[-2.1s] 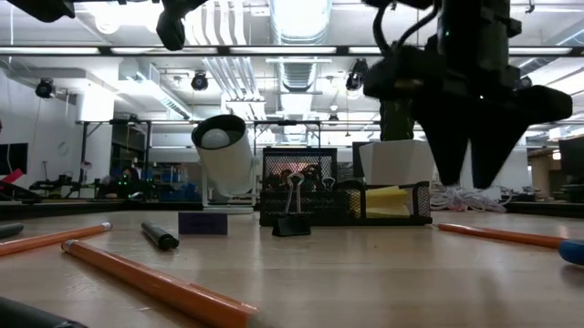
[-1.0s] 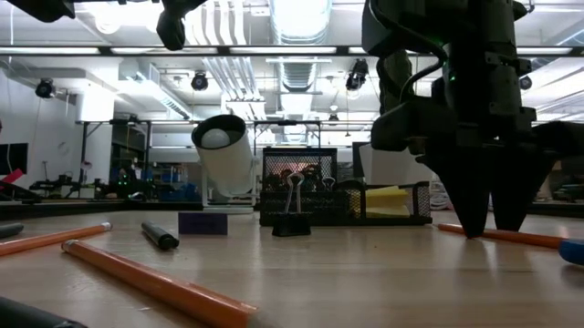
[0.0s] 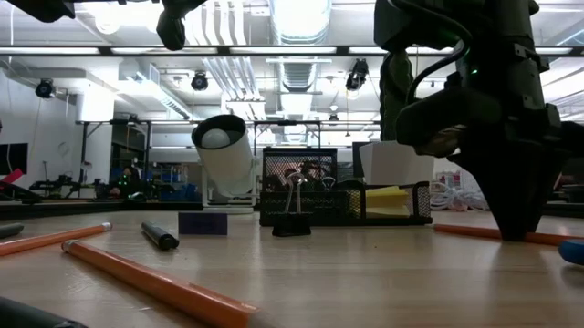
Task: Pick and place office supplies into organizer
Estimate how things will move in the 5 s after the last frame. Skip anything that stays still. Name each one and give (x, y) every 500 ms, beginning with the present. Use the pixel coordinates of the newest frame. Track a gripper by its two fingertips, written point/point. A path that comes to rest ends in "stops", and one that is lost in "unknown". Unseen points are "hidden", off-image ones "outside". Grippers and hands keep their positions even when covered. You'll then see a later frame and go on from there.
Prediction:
orange pencil: (514, 236) (510, 221) (498, 192) (446, 141) (369, 118) (325, 114) (313, 111) (302, 108) (308, 120) (311, 128) (309, 131)
robot's right gripper: (531, 258)/(532, 258) (517, 245)/(518, 245) (490, 204)/(491, 204) (408, 136)/(409, 137) (336, 107)/(337, 108) (304, 99)/(305, 100) (293, 91)/(293, 92) (296, 96)/(296, 96) (305, 118)/(305, 118) (308, 126)/(308, 126) (305, 127)/(306, 127)

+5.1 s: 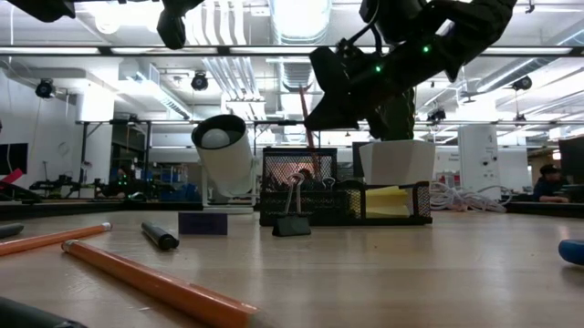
orange pencil: (308, 131) (302, 128) (279, 128) (271, 133) (269, 139) (271, 149) stops
robot's right gripper: (304, 127)/(304, 127) (297, 125)/(297, 125) (275, 125)/(275, 126) (264, 134)/(265, 135) (265, 143)/(265, 143) (268, 152)/(268, 152) (267, 151)/(269, 153) (265, 148)/(270, 152) (265, 141)/(269, 144) (271, 86)/(275, 94) (321, 33)/(323, 46)

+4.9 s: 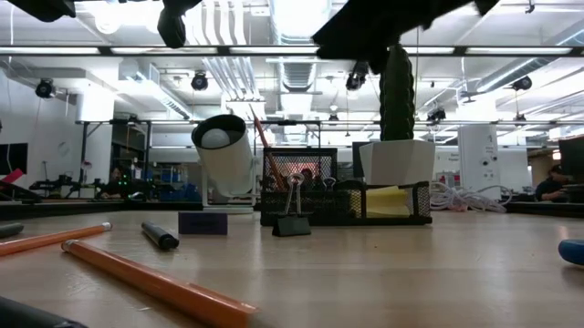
blue-handled scissors: (577, 251) (577, 251) (577, 251) (577, 251) (577, 251) (576, 251) (575, 251) (577, 251) (579, 251) (571, 215) (544, 150)
robot's right gripper: (311, 44)/(314, 55) (370, 20)/(368, 41) (465, 13)/(451, 43) outside/(577, 74) outside outside outside outside outside outside (501, 158)/(491, 162)

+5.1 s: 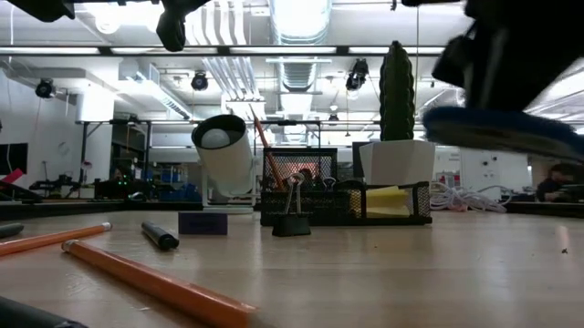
blue-handled scissors: (538, 137) (443, 98) (382, 82) (348, 93) (331, 98) (315, 92) (306, 84) (297, 77) (297, 87) (291, 95) (285, 94)
robot's right gripper: (481, 142)/(473, 146) (376, 79)/(377, 84) (331, 53)/(334, 58) (306, 59)/(310, 64) (298, 61)/(302, 66) (291, 58)/(295, 62) (287, 50)/(291, 54) (284, 46)/(288, 50) (283, 56)/(287, 60) (277, 62)/(280, 66) (266, 60)/(269, 65)

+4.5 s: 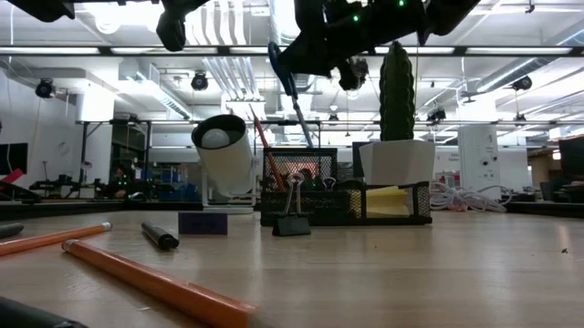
blue-handled scissors: (291, 95) (285, 94) (280, 93) (274, 92) (270, 94) (266, 95) (264, 101) (261, 108) (265, 118) (266, 124) (267, 137)
robot's right gripper: (277, 62)/(280, 66) (266, 60)/(269, 65) (262, 62)/(265, 67) (261, 55)/(263, 60) (262, 48)/(264, 54) (261, 50)/(263, 55) (251, 68)/(253, 74) (251, 70)/(253, 75) (254, 80)/(256, 85) (251, 88)/(253, 93) (249, 97)/(251, 101)

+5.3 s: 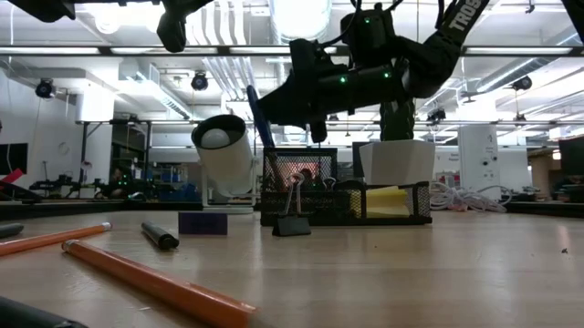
robot's right gripper: (252, 107)/(255, 112) (255, 114)/(258, 118) (256, 114)/(258, 119) (256, 118)/(260, 125) (256, 118)/(261, 127) (255, 100)/(259, 110) (256, 93)/(259, 104) (262, 46)/(261, 61) (291, 63)/(283, 75) (320, 99)/(305, 107) (290, 151)/(276, 154)

